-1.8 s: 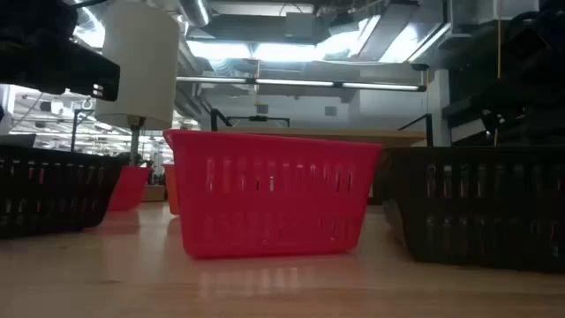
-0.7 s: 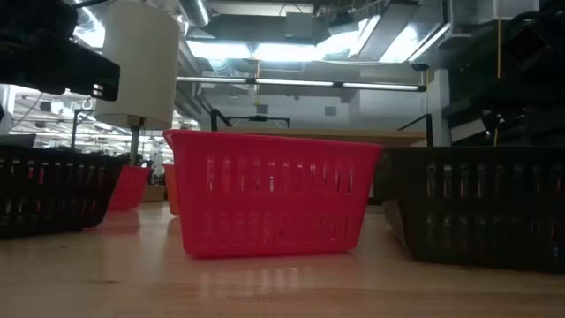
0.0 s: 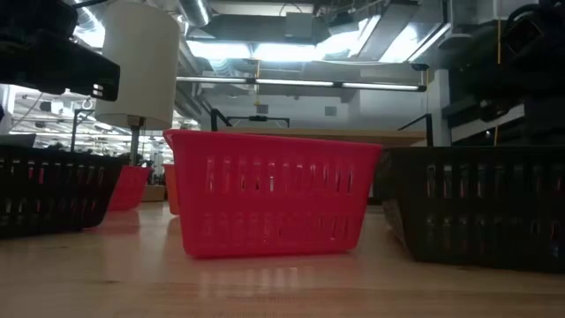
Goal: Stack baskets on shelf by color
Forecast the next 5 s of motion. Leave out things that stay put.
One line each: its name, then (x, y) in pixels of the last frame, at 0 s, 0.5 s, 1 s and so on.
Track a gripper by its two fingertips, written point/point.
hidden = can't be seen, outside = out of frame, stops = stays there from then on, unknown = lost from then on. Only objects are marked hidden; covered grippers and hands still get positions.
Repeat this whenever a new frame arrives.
robot's left gripper: (114, 68)/(114, 68) (114, 68)/(114, 68) (114, 68)/(114, 68) (122, 22)/(122, 22) outside outside outside outside outside outside (124, 1)/(124, 1)
robot's right gripper: (471, 84)/(462, 91) (474, 1)/(463, 12) outside outside outside (459, 66)/(448, 74) (430, 146)/(424, 145) (443, 163)/(434, 162) (452, 183)/(439, 179) (453, 199)/(452, 199) (435, 121)/(435, 121)

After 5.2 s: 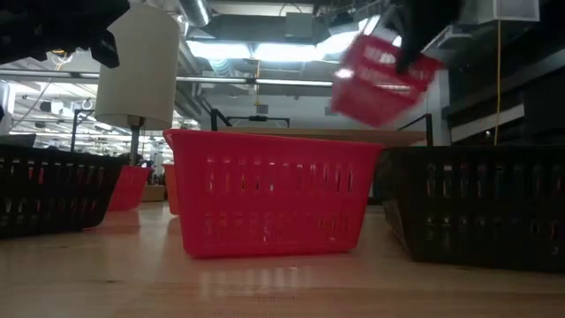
red plastic basket: (384, 80) (383, 91) (382, 102) (381, 112) (380, 114) stops
robot's left gripper: (124, 1)/(124, 1) (124, 1)/(124, 1) (124, 1)/(124, 1) (124, 1)/(124, 1) (124, 1)/(124, 1) (124, 1)/(124, 1) (124, 1)/(124, 1) outside (100, 87)/(100, 87) (127, 121)/(127, 121) (117, 97)/(117, 97)
robot's right gripper: (394, 74)/(394, 74) (374, 55)/(374, 55) (381, 100)/(381, 100) (390, 114)/(390, 114) (391, 113)/(387, 114) (385, 105)/(383, 106) (431, 39)/(426, 53) (533, 54)/(520, 72) (532, 103)/(522, 119) (421, 83)/(413, 96) (344, 146)/(340, 149)

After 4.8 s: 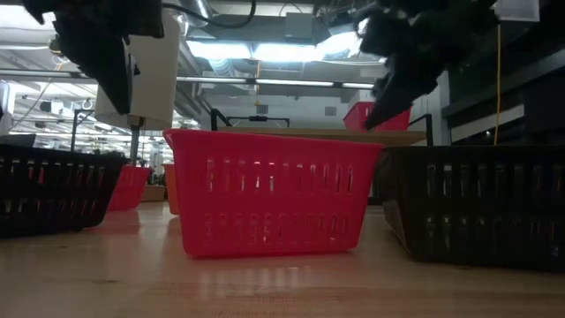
black plastic basket: hidden hidden hidden hidden (291, 64) (308, 89) (315, 109) (317, 112) stops
robot's left gripper: (129, 112)/(129, 112) (125, 50)/(125, 50) (127, 74)/(127, 74) (123, 97)/(123, 97) (121, 98)/(121, 98) (121, 100)/(121, 100) (120, 101)/(120, 101) (120, 101)/(120, 101) (120, 101)/(120, 101) (120, 101)/(120, 101) (125, 90)/(125, 90)
robot's right gripper: (367, 126)/(361, 132) (326, 173)/(324, 173) (321, 200)/(321, 199) (310, 97)/(310, 97) (309, 62)/(309, 62) (314, 90)/(314, 90) (321, 107)/(321, 107) (325, 109)/(325, 109) (327, 110)/(326, 110) (338, 68)/(339, 73) (465, 70)/(452, 83)

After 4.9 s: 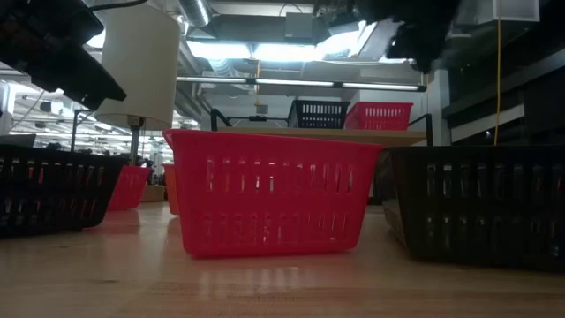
orange plastic basket: (208, 189) (208, 189) (208, 189) (211, 177) (221, 117) (232, 57) (247, 33) (259, 67) (258, 98) (259, 106) (261, 112)
robot's left gripper: (124, 92)/(124, 92) (125, 91)/(125, 91) (124, 92)/(124, 92) (124, 93)/(124, 93) (124, 93)/(124, 93) (124, 93)/(124, 93) (124, 94)/(124, 94) (119, 104)/(119, 104) stops
robot's right gripper: (440, 62)/(430, 75) (300, 64)/(294, 77) (225, 122)/(224, 127) (229, 183)/(230, 180) (233, 189)/(233, 189) (241, 82)/(241, 82) outside (261, 75)/(261, 75) (265, 96)/(265, 96) (266, 97)/(266, 97) (268, 99)/(270, 99)

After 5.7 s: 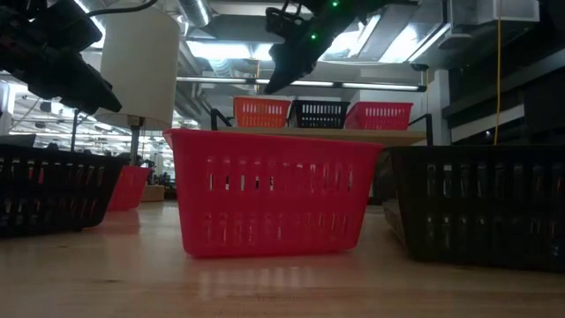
red plastic basket: (108, 188) (108, 188) (108, 188) (108, 188) (108, 188) (108, 188) (108, 188) (108, 188) (108, 188) (108, 188) (150, 189)
robot's left gripper: (119, 104)/(119, 104) (119, 105)/(119, 105) (120, 105)/(120, 105) (119, 105)/(119, 105) (119, 105)/(119, 105) (123, 97)/(123, 97) (128, 92)/(128, 92) (64, 157)/(64, 157) (70, 162)/(70, 162) (96, 183)/(96, 183) (197, 190)/(197, 190)
robot's right gripper: (267, 92)/(270, 90) (284, 98)/(287, 95) (276, 98)/(279, 96) (282, 100)/(285, 97) (271, 84)/(274, 82) (350, 67)/(344, 76) (481, 96)/(468, 106) (494, 95)/(482, 101) (544, 72)/(530, 80) (551, 47)/(538, 57) (548, 45)/(535, 55)

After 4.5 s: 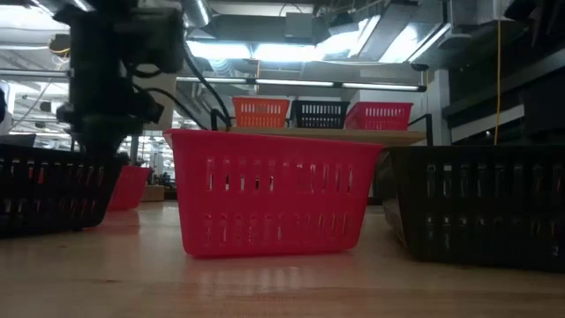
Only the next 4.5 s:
red plastic basket: (108, 188) (150, 189) (187, 190) (194, 190) (194, 190) (194, 190) (194, 190) (194, 190) (198, 190) (216, 186)
robot's left gripper: (96, 183)/(96, 183) (197, 190)/(197, 190) (270, 113)/(270, 113) (188, 18)/(188, 18) (109, 66)/(109, 66) (100, 62)/(100, 62) (95, 57)/(95, 57) (103, 73)/(103, 73) (107, 87)/(107, 87) (108, 87)/(108, 87)
robot's right gripper: (551, 47)/(538, 57) (548, 45)/(535, 55) (543, 34)/(530, 46) (459, 55)/(454, 60) (333, 63)/(328, 67) (255, 128)/(251, 127) (246, 162)/(241, 159) (246, 176)/(241, 172) (244, 183)/(240, 179) (246, 184)/(246, 183)

